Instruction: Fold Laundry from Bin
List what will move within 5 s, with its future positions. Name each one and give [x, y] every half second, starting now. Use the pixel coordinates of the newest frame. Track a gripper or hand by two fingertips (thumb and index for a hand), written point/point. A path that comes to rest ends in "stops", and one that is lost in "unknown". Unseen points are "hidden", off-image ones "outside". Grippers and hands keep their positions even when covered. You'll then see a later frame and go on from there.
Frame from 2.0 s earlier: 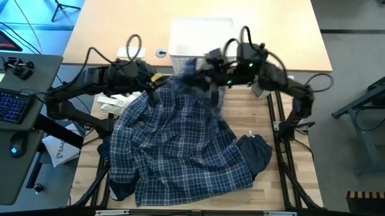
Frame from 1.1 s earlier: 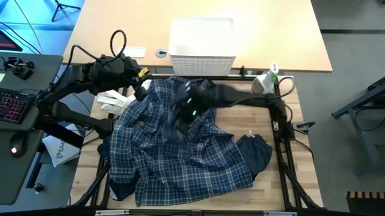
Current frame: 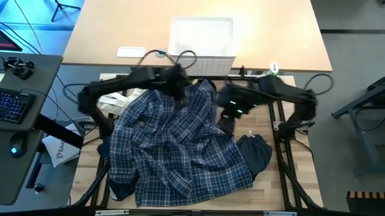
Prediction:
robot's left gripper: [183, 91]/[185, 95] [196, 90]/[200, 95] [209, 91]/[209, 91] [190, 62]/[190, 62] [188, 62]/[188, 62] [196, 65]/[196, 65] [189, 65]/[189, 65] [192, 69]/[192, 69] [194, 73]/[194, 73] stops
robot's right gripper: [219, 124]/[222, 116] [240, 138]/[246, 133] [238, 153]/[244, 148] [247, 166]/[253, 162] [240, 170]/[245, 166] [258, 178]/[258, 178] [247, 173]/[247, 173] [241, 166]/[247, 164] [237, 173]/[241, 171] [239, 168]/[247, 165] [234, 171]/[236, 170]

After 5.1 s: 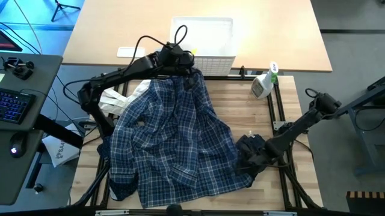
blue plaid shirt: [175, 145] [184, 142] [181, 142] [174, 143] [171, 143] [172, 143] [174, 143] [181, 143] [187, 143] [189, 142] [193, 139]
dark navy garment: [252, 157] [253, 157] [252, 157] [251, 158] [250, 158] [251, 158] [252, 158] [257, 158] [262, 158] stops
robot's left gripper: [198, 70]/[198, 70] [199, 52]/[199, 52] [182, 72]/[182, 72] [168, 73]/[168, 73] [160, 72]/[160, 72] [155, 81]/[155, 81] [155, 80]/[159, 83] [167, 84]/[169, 87] [178, 83]/[180, 87] [183, 88]/[184, 91] [173, 80]/[174, 83]
robot's right gripper: [239, 171]/[239, 171] [271, 166]/[271, 166] [242, 183]/[242, 183] [230, 184]/[230, 184] [217, 182]/[218, 182] [212, 183]/[216, 176] [210, 167]/[212, 164] [232, 162]/[232, 161] [221, 150]/[221, 150] [233, 155]/[233, 155] [230, 143]/[230, 143]

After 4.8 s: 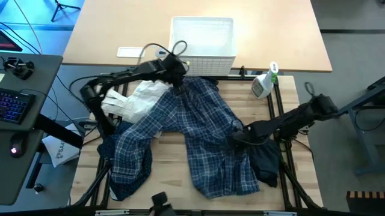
blue plaid shirt: [193, 139] [192, 140] [192, 140] [192, 140] [192, 140] [193, 140] [193, 139] [194, 139] [194, 139] [198, 139] [205, 140]
robot's left gripper: [181, 79]/[183, 82] [162, 89]/[164, 93] [143, 111]/[145, 115] [114, 158]/[118, 161] [110, 151]/[117, 156] [122, 160]/[122, 160] [143, 147]/[143, 147] [119, 164]/[123, 167] [129, 170]/[134, 175] [166, 153]/[166, 153] [195, 109]/[195, 109]
robot's right gripper: [236, 146]/[236, 146] [215, 153]/[217, 152] [212, 155]/[213, 153] [212, 148]/[214, 146] [213, 152]/[214, 150] [216, 159]/[217, 156] [218, 153]/[219, 151] [219, 145]/[220, 142] [219, 145]/[220, 142] [215, 146]/[215, 143] [209, 144]/[209, 133]

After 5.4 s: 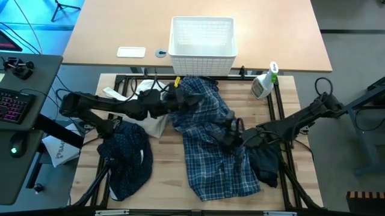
human hand: outside outside outside outside outside outside outside outside outside [146, 215]/[150, 211] [133, 215]/[138, 212]
robot's left gripper: [206, 96]/[206, 96] [206, 95]/[206, 95] [206, 95]/[206, 95] [203, 92]/[203, 92] [205, 99]/[205, 99] [207, 109]/[207, 109] [177, 142]/[177, 145] [169, 112]/[169, 119] [167, 91]/[166, 99] [173, 95]/[170, 102] [166, 87]/[166, 87]
robot's right gripper: [207, 130]/[207, 119] [203, 111]/[207, 104] [205, 110]/[206, 108] [200, 120]/[209, 108] [195, 113]/[203, 103] [198, 109]/[199, 109] [216, 146]/[216, 146] [221, 159]/[221, 159] [220, 153]/[220, 153] [220, 147]/[220, 147] [222, 153]/[222, 153]

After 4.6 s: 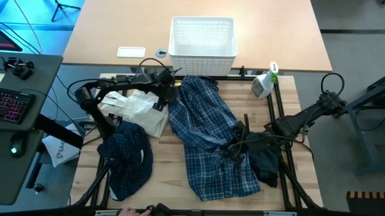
blue plaid shirt: [211, 140] [211, 140] [211, 140] [211, 140] [209, 141] [199, 141] [197, 141] [196, 142] [198, 142] stops
human hand: [146, 215]/[150, 211] [130, 215]/[135, 212] outside outside outside outside outside outside outside outside outside
robot's left gripper: [173, 96]/[170, 102] [165, 82]/[165, 82] [173, 83]/[174, 83] [171, 89]/[176, 93] [174, 87]/[174, 87] [169, 63]/[169, 63] [163, 76]/[165, 78] [148, 80]/[150, 84] [151, 95]/[153, 100] [158, 93]/[159, 99] [158, 95]/[157, 102]
robot's right gripper: [220, 147]/[220, 147] [222, 157]/[222, 157] [223, 165]/[223, 165] [222, 163]/[222, 163] [223, 168]/[223, 168] [230, 179]/[230, 179] [222, 175]/[222, 175] [230, 178]/[230, 178] [243, 185]/[243, 185] [258, 194]/[258, 194] [254, 189]/[254, 189]

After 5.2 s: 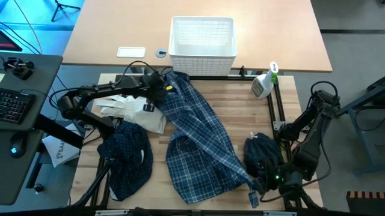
blue plaid shirt: [200, 143] [196, 138] [192, 136] [191, 134] [190, 135] [188, 133] [184, 127] [182, 126] stops
human hand: outside [114, 215]/[118, 212] [113, 214]/[115, 204] [109, 210]/[109, 199] [111, 203]/[109, 196] [107, 201]/[105, 194] [97, 198]/[96, 189] [95, 195]/[95, 185] [97, 191]/[96, 181] [98, 188]/[98, 176] [95, 188]/[95, 177]
robot's left gripper: [158, 94]/[157, 97] [160, 58]/[160, 58] [151, 63]/[151, 63] [143, 68]/[143, 68] [148, 69]/[147, 70] [146, 55]/[146, 55] [138, 53]/[138, 53] [137, 51]/[137, 51] [139, 53]/[139, 53] [140, 51]/[140, 51] [138, 46]/[138, 46]
robot's right gripper: [254, 189]/[254, 189] [254, 190]/[254, 190] [233, 190]/[233, 190] [218, 157]/[218, 157] [232, 182]/[232, 182] [229, 183]/[229, 183] [212, 164]/[212, 164] [215, 145]/[215, 145] [210, 141]/[210, 141] [221, 157]/[223, 157] [204, 147]/[205, 146]

